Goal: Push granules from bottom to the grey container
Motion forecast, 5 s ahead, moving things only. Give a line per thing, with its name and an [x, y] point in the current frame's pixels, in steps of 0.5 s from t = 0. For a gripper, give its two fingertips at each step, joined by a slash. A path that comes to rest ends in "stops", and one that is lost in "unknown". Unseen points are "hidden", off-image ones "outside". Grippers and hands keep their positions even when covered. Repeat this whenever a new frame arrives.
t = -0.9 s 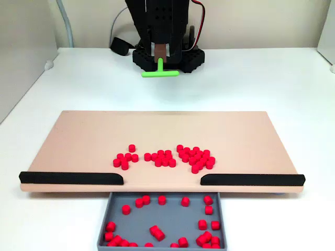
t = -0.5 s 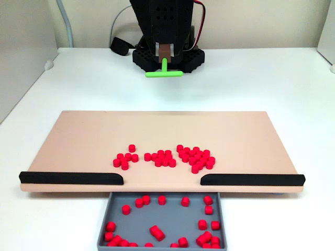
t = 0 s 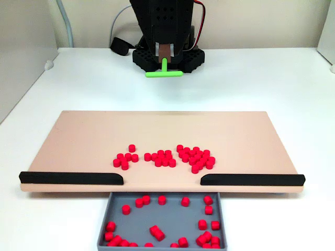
green T-shaped pusher with brown handle: [164, 62] [164, 63] [163, 65] [161, 67] [160, 78] [165, 100] [166, 117] [165, 126] [164, 134] [161, 152] [157, 170]
red granule: [148, 157] [148, 157] [148, 157] [148, 157] [148, 157] [148, 157] [148, 157] [148, 157] [148, 157] [142, 178] [122, 225]
red granule: [154, 157] [154, 157] [154, 157] [154, 157] [154, 157] [154, 157] [154, 157] [154, 157] [155, 157] [150, 177] [134, 233]
red granule: [161, 153] [161, 153] [161, 153] [161, 153] [161, 153] [161, 153] [161, 153] [161, 153] [161, 156] [158, 177] [155, 215]
red granule: [168, 154] [168, 154] [168, 154] [168, 154] [168, 154] [168, 154] [168, 154] [168, 154] [168, 156] [167, 177] [162, 222]
red granule: [161, 158] [161, 158] [161, 158] [161, 158] [161, 158] [161, 158] [161, 158] [161, 158] [162, 160] [162, 183] [150, 226]
red granule: [169, 158] [169, 158] [169, 158] [169, 158] [169, 158] [169, 158] [169, 158] [169, 158] [169, 159] [171, 183] [168, 228]
red granule: [158, 163] [158, 163] [158, 163] [158, 163] [158, 163] [158, 163] [158, 163] [158, 163] [158, 164] [153, 183] [134, 242]
red granule: [165, 162] [165, 162] [165, 162] [165, 162] [165, 162] [165, 162] [165, 162] [165, 162] [165, 164] [167, 197] [175, 237]
red granule: [172, 163] [172, 163] [172, 163] [172, 163] [172, 163] [172, 163] [172, 163] [172, 163] [173, 164] [176, 177] [191, 214]
red granule: [180, 149] [180, 149] [180, 149] [180, 149] [180, 149] [180, 149] [180, 149] [180, 149] [175, 156] [183, 177] [184, 179]
red granule: [182, 154] [182, 154] [182, 154] [182, 154] [182, 154] [182, 154] [182, 154] [182, 154] [179, 159] [186, 172] [186, 172]
black robot gripper: [157, 54]/[173, 54] [157, 55]/[172, 55] [156, 57]/[171, 57] [155, 59]/[170, 59] [153, 69]/[169, 69] [157, 90]/[173, 90] [158, 106]/[174, 106] [157, 116]/[174, 116] [155, 124]/[173, 124] [152, 140]/[171, 140] [148, 156]/[169, 156]

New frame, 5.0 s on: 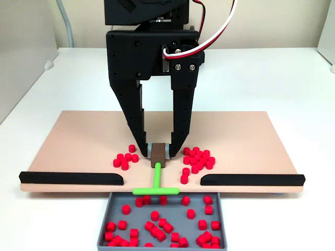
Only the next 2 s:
green T-shaped pusher with brown handle: [157, 170] [158, 121] [168, 73] [168, 54] [167, 55]
black robot gripper: [148, 156]/[169, 156] [150, 108]/[170, 109] [160, 64]/[178, 64] [160, 48]/[176, 48] [160, 49]/[175, 49]

